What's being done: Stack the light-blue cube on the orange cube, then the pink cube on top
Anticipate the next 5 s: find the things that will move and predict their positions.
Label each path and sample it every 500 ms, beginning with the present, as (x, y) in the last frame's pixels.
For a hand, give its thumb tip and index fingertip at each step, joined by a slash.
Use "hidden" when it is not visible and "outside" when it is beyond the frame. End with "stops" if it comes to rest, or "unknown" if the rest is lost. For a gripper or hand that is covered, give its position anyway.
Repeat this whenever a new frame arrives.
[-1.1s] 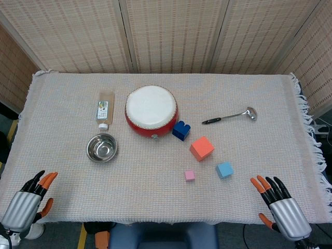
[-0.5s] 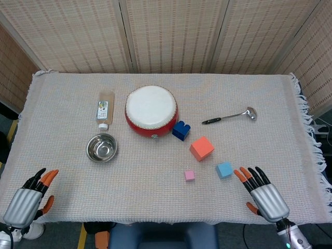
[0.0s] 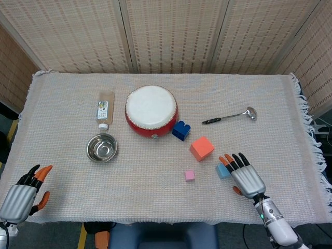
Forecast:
light-blue cube: (225, 170) (224, 170) (225, 170) (223, 166) (212, 150) hidden hidden hidden (205, 143) stops
left robot hand: (48, 192)/(52, 166) (46, 190)/(50, 165) (45, 190)/(49, 164) (45, 189)/(49, 163) (43, 187)/(47, 161) (40, 185)/(42, 159) (41, 184)/(44, 158) (41, 184)/(43, 158) (41, 184)/(43, 158) (41, 184)/(44, 159) (43, 185)/(46, 159)
right robot hand: (234, 187)/(220, 157) (228, 182)/(216, 157) (228, 179)/(219, 162) (227, 174)/(219, 156) (214, 158)/(204, 140) (206, 154)/(194, 137) (210, 153)/(197, 137) (208, 153)/(195, 137) (209, 153)/(194, 133) (210, 157)/(192, 133) (206, 175)/(184, 154)

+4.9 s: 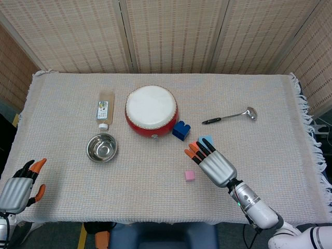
pink cube: (190, 176) hidden hidden hidden hidden (190, 147) (200, 139) (210, 140) (209, 140) stops
right robot hand: (209, 173)/(185, 150) (196, 185)/(177, 167) (193, 182)/(182, 171) (191, 181)/(181, 171) (192, 175)/(181, 164) (194, 155)/(184, 141) (204, 144)/(194, 128) (214, 146)/(204, 130) (214, 147)/(204, 130) (212, 148)/(201, 130) (214, 149)/(200, 123)

